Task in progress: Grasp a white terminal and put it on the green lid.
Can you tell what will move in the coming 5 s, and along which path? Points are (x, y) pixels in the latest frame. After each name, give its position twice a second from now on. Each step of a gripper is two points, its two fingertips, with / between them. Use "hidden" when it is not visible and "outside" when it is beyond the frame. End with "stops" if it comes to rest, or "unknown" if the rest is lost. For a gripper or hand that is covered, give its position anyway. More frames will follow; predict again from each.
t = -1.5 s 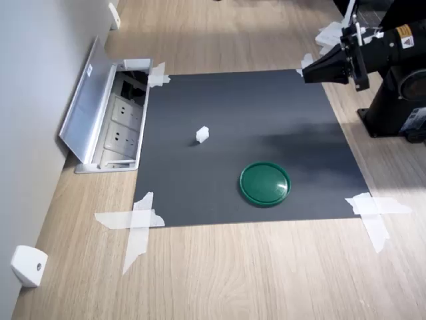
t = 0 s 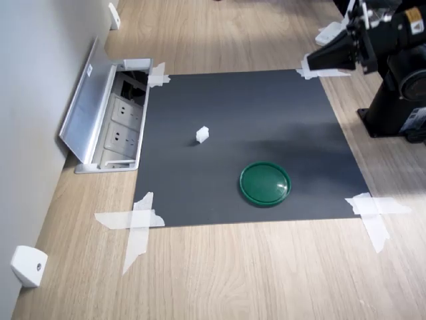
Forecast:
white terminal: (202, 135) (202, 135) (202, 135) (202, 135) (202, 135) (202, 135) (202, 135) (206, 137) (216, 143) (226, 150) (239, 157)
gripper: (311, 62)/(311, 62) (300, 43)/(300, 43) (254, 30)/(254, 30) (223, 62)/(222, 62) (223, 103)/(210, 89) (213, 127)/(203, 111) (205, 136)/(197, 119) (205, 140)/(200, 125) (203, 136)/(202, 133) (210, 120)/(208, 117) (252, 161)/(248, 157)

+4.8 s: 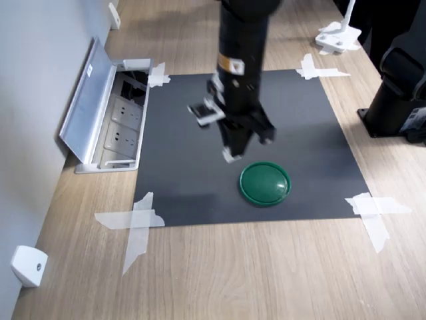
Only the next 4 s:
white terminal: (232, 153) (251, 162) (263, 168) (260, 169) (256, 170) stops
gripper: (235, 148)/(232, 144) (266, 163)/(262, 160) (267, 164)/(263, 161) (271, 168)/(261, 159) (266, 163)/(249, 147) (208, 76)/(208, 76) (251, 35)/(251, 35) (298, 56)/(298, 56) (302, 52)/(302, 52)

